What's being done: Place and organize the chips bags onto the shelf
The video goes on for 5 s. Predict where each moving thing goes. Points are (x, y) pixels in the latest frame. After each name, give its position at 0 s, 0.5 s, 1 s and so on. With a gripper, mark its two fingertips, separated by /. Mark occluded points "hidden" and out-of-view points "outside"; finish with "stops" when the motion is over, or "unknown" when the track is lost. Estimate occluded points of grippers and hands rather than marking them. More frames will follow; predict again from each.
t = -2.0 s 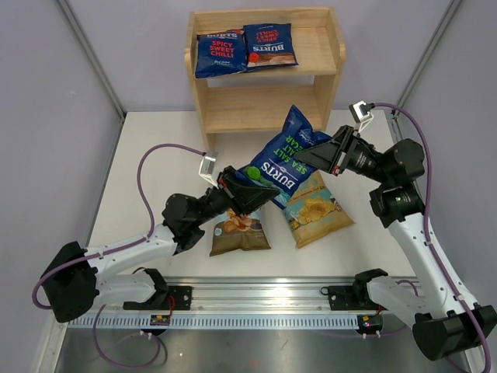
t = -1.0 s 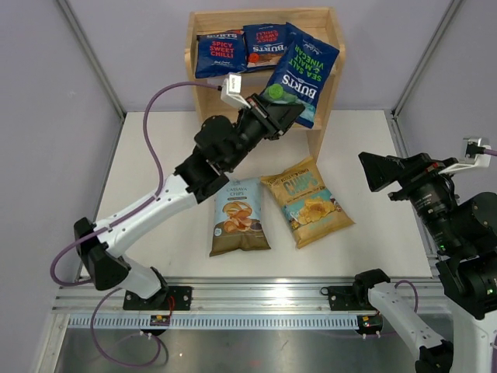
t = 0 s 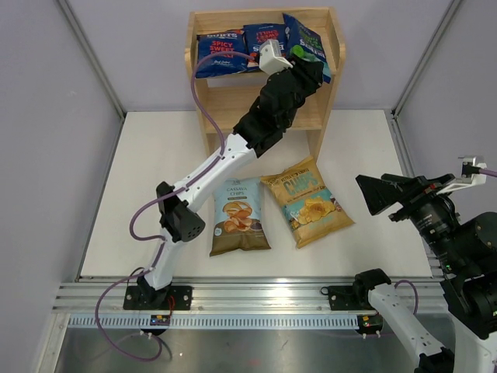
robot's left gripper: (311, 67)/(318, 62) (309, 69)/(325, 61) (302, 67)/(316, 61) (306, 64)/(310, 62) (309, 68)/(311, 67) (297, 76)/(323, 66) (273, 89)/(301, 84) (211, 162)/(238, 165) (189, 192)/(215, 189) (202, 208)/(224, 206) (214, 218)/(234, 216)
robot's right gripper: (359, 174)/(383, 173) (358, 178)/(382, 175) (357, 181)/(379, 178) (359, 185)/(383, 181) (361, 186)/(385, 182) (362, 186)/(386, 182) (355, 183)/(380, 181) (333, 184)/(354, 183) (311, 192)/(326, 190) (308, 208)/(317, 198) (305, 223)/(312, 208)

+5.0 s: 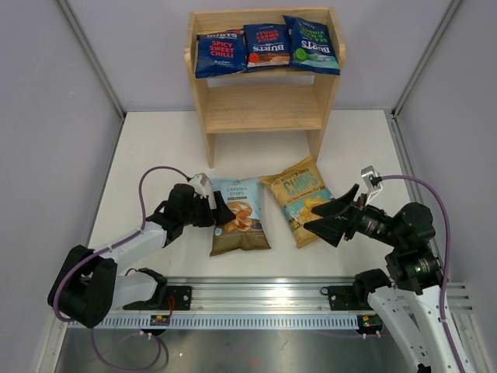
light blue and brown cassava chips bag: (238, 216) (238, 216) (237, 212) (236, 206) (248, 192) (258, 190) (259, 177) (258, 150) (257, 124) (244, 107) (232, 101)
robot's left gripper: (215, 218)/(235, 216) (224, 222)/(235, 219) (223, 220)/(229, 219) (227, 211)/(232, 210) (242, 199)/(245, 198) (251, 198)/(255, 197) (226, 195)/(243, 193) (193, 193)/(216, 193) (170, 201)/(197, 207) (169, 206)/(196, 212) (170, 206)/(197, 212)
robot's right gripper: (305, 223)/(312, 209) (303, 223)/(309, 210) (298, 217)/(306, 211) (289, 217)/(296, 222) (270, 220)/(279, 223) (270, 213)/(275, 213) (267, 200)/(271, 200) (269, 167)/(273, 169) (263, 140)/(267, 143) (249, 123)/(252, 129) (234, 116)/(238, 122)

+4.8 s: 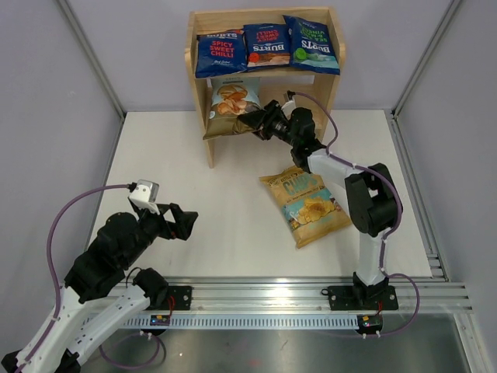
yellow and teal kettle chips bag: (308, 202) (308, 202) (308, 202) (308, 202) (308, 202) (308, 202) (308, 202) (308, 202) (308, 202) (308, 201) (290, 204)
robot's left gripper: (170, 206)/(197, 212) (170, 206)/(197, 212) (170, 206)/(197, 213) (172, 206)/(199, 213) (173, 206)/(200, 213) (185, 207)/(210, 213) (221, 211)/(240, 211) (254, 212)/(270, 205) (277, 207)/(293, 199) (293, 200)/(296, 198) (276, 204)/(278, 203)
robot's right gripper: (239, 118)/(243, 124) (231, 114)/(237, 123) (233, 119)/(243, 130) (237, 124)/(249, 136) (243, 128)/(255, 139) (262, 137)/(276, 146) (300, 169)/(322, 173) (329, 187)/(353, 193) (329, 195)/(353, 201) (325, 199)/(349, 203) (316, 202)/(339, 208)

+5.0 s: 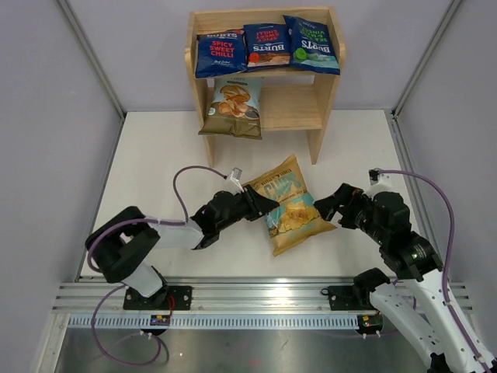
yellow and teal kettle chips bag: (289, 204) (265, 184) (246, 175) (248, 167) (257, 164) (263, 165) (276, 150) (293, 125) (299, 105) (298, 93) (290, 95)
robot's left gripper: (276, 203)/(278, 202) (253, 188)/(255, 187) (232, 181)/(234, 180) (233, 175)/(234, 174) (245, 172)/(245, 171) (242, 178)/(250, 172) (206, 191)/(224, 187) (181, 196)/(205, 196) (161, 203)/(187, 206) (148, 207)/(174, 212) (147, 208)/(173, 212)
robot's right gripper: (316, 202)/(338, 208) (310, 205)/(328, 206) (292, 202)/(299, 204) (278, 192)/(283, 189) (275, 185)/(280, 182) (279, 184)/(283, 182) (286, 172)/(289, 174) (303, 142)/(304, 147) (308, 115)/(309, 122) (303, 102)/(304, 109) (293, 107)/(294, 116)

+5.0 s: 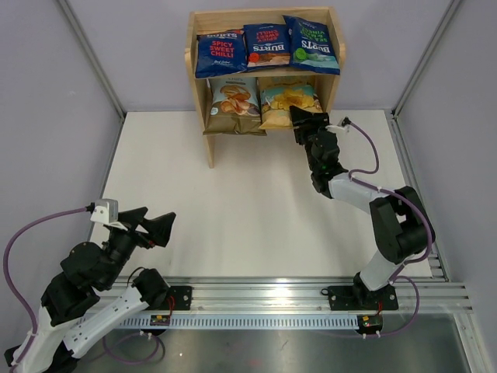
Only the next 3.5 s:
robot's left gripper: (147, 208)/(173, 212) (147, 208)/(173, 212) (147, 207)/(176, 210) (148, 207)/(176, 210) (148, 207)/(177, 210) (148, 206)/(177, 208) (142, 203)/(172, 199) (147, 201)/(177, 198)
robot's right gripper: (293, 107)/(295, 117) (291, 109)/(298, 127) (291, 113)/(299, 134) (290, 123)/(294, 135) (287, 117)/(292, 134) (294, 116)/(300, 137) (309, 139)/(323, 154) (330, 178)/(356, 184)

